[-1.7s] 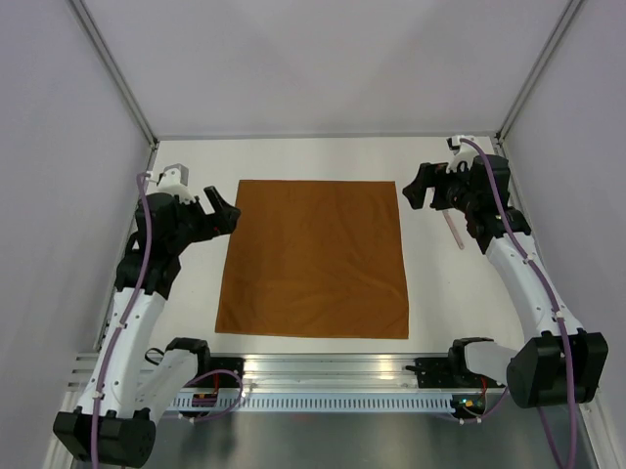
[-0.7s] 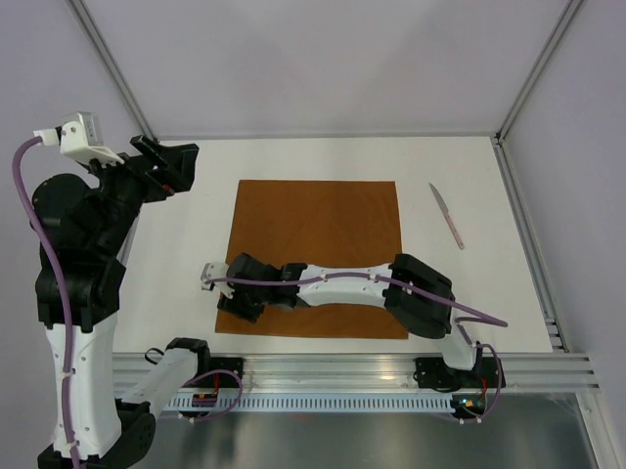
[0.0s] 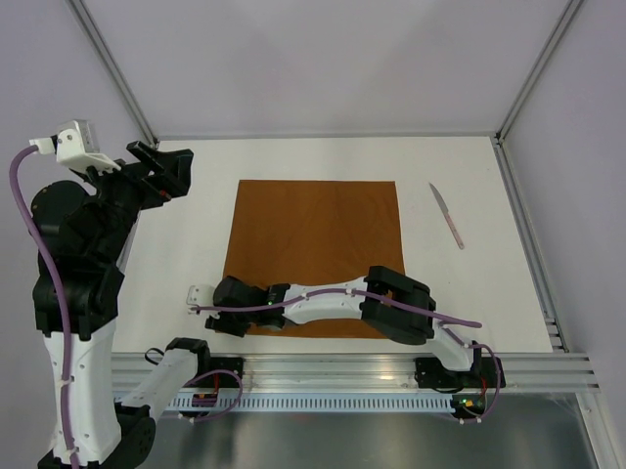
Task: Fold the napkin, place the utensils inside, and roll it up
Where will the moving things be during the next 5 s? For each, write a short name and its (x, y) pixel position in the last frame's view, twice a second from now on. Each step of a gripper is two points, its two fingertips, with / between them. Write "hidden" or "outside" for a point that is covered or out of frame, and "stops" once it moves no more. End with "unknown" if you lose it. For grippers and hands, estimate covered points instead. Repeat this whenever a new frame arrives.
brown cloth napkin: (314, 258) (314, 258) (314, 258) (314, 258) (314, 258) (314, 258) (314, 258) (317, 256) (323, 251) (331, 245) (339, 239)
robot's left gripper: (152, 160)/(189, 149) (155, 162)/(191, 151) (156, 164)/(192, 152) (157, 165)/(193, 153) (159, 168)/(195, 156) (160, 169)/(196, 157) (161, 169)/(196, 157) (161, 169)/(196, 157) (165, 169)/(200, 157) (175, 169)/(209, 158) (180, 165)/(213, 154)
robot's right gripper: (225, 326)/(228, 311) (226, 326)/(228, 316) (229, 317)/(230, 316) (230, 318)/(230, 315) (225, 328)/(227, 317) (225, 323)/(226, 319) (227, 317)/(227, 317) (236, 301)/(236, 301) (246, 259)/(246, 259) (294, 230)/(294, 230) (321, 211)/(321, 211)

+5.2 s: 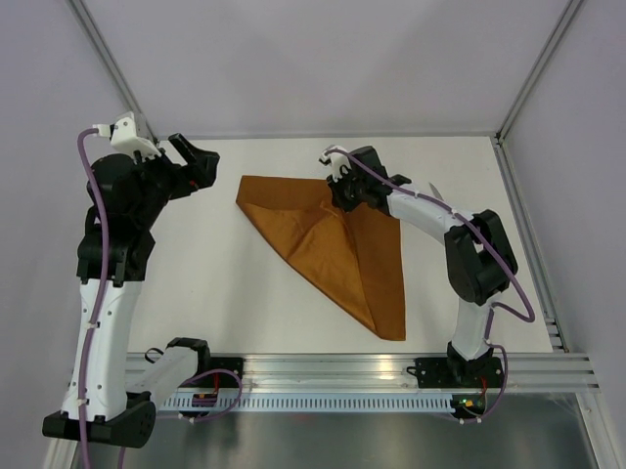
robot's left gripper: (182, 164)/(215, 154) (188, 164)/(220, 154) (189, 164)/(221, 154) (191, 165)/(223, 155) (194, 165)/(225, 156) (194, 165)/(226, 155) (198, 166)/(229, 156) (199, 166)/(230, 157) (203, 171)/(233, 161) (211, 187)/(240, 177) (218, 193)/(245, 186)
robot's right gripper: (334, 202)/(334, 202) (357, 190)/(357, 190) (366, 180)/(366, 180) (371, 177)/(371, 177) (376, 175)/(376, 175) (379, 173)/(379, 173) (384, 177)/(384, 177) (386, 177)/(386, 177) (385, 181)/(397, 176) (421, 190)/(433, 187) (444, 225)/(458, 220)

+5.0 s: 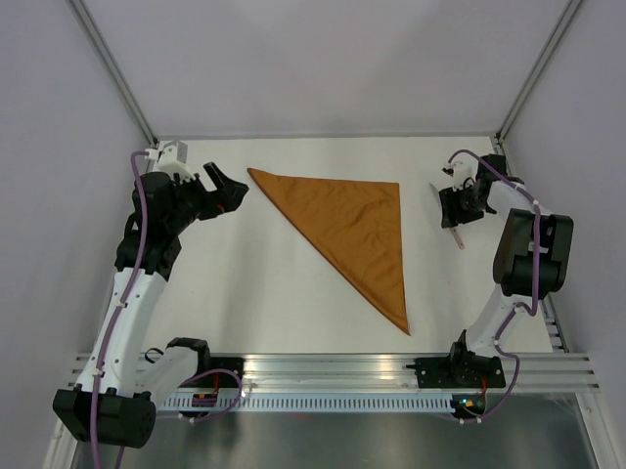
knife with pink handle: (447, 216) (444, 216) (423, 208) (386, 201) (332, 223) (320, 233) (321, 237) (321, 237) (319, 240) stops
robot's right gripper: (444, 225)/(457, 221) (448, 229)/(454, 227) (448, 229)/(448, 229) (391, 210)/(391, 210) (336, 235)/(336, 235) (330, 241)/(330, 241) (331, 246)/(331, 246) (331, 246)/(331, 246) (328, 248)/(328, 248) (327, 249)/(328, 248) (324, 248)/(333, 243)

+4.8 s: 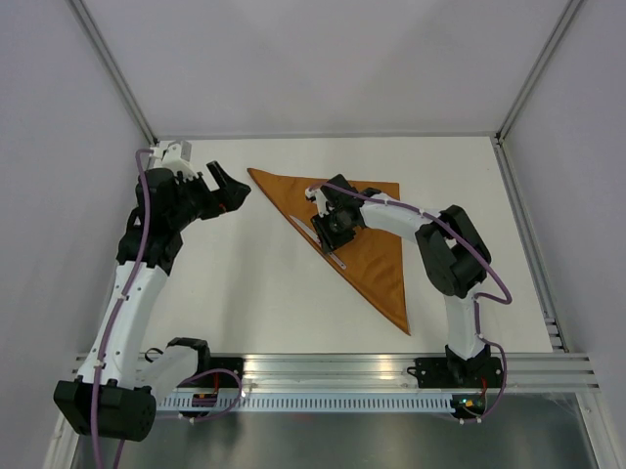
brown cloth napkin: (351, 230) (351, 230) (351, 230) (351, 230) (351, 230) (351, 230) (351, 229) (347, 224) (341, 218) stops
robot's left gripper: (221, 195)/(248, 187) (294, 220)/(322, 232) (359, 293)/(373, 326) (400, 320)/(406, 350) (406, 328)/(409, 347) (404, 325)/(406, 332) (407, 327)/(407, 327) (380, 246)/(380, 246) (319, 217)/(319, 217) (305, 212)/(305, 212) (301, 219)/(301, 219)
robot's right gripper: (324, 253)/(332, 248) (369, 189)/(380, 187) (429, 199)/(440, 200) stops

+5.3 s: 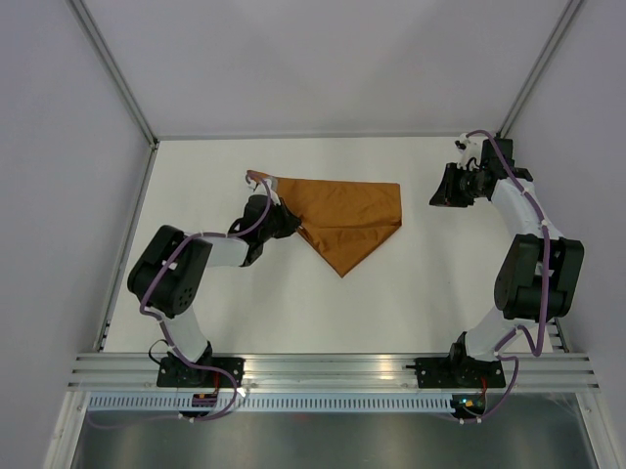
brown cloth napkin: (338, 216) (338, 216) (338, 216) (338, 216) (338, 216) (338, 216) (338, 217) (338, 218) (341, 219) (346, 222) (351, 225)
robot's left gripper: (300, 220)/(300, 220) (300, 215)/(300, 215) (286, 214)/(298, 210) (243, 183)/(254, 175) (248, 185)/(258, 178) (254, 180)/(255, 179) (253, 184)/(253, 184) (245, 184)/(245, 184) (295, 182)/(295, 182) (332, 228)/(332, 228) (342, 251)/(342, 251)
robot's right gripper: (432, 202)/(436, 202) (432, 202)/(436, 202) (432, 202)/(436, 202) (431, 202)/(435, 202) (428, 202)/(432, 203) (426, 203)/(430, 203) (420, 204)/(424, 204) (389, 217)/(392, 216) stops

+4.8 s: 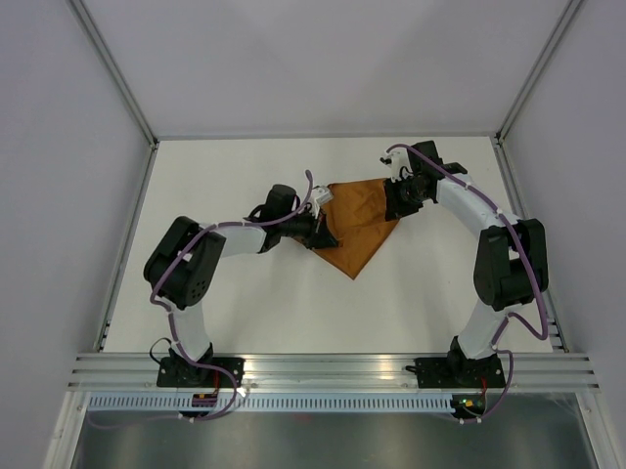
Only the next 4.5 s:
robot's left gripper: (339, 244)/(339, 244) (348, 255)/(348, 255) (354, 261)/(358, 267) (328, 204)/(339, 211) (255, 176)/(270, 174) (251, 177)/(266, 174) (253, 178)/(268, 175) (257, 184)/(272, 181) (262, 194)/(275, 192) (272, 209)/(285, 209)
robot's right gripper: (387, 218)/(390, 217) (388, 218)/(390, 217) (388, 218)/(390, 217) (379, 220)/(382, 218) (318, 249)/(327, 234) (326, 263)/(335, 246) (330, 265)/(337, 249) (332, 270)/(337, 257) (334, 264)/(336, 259) (336, 264)/(337, 261)

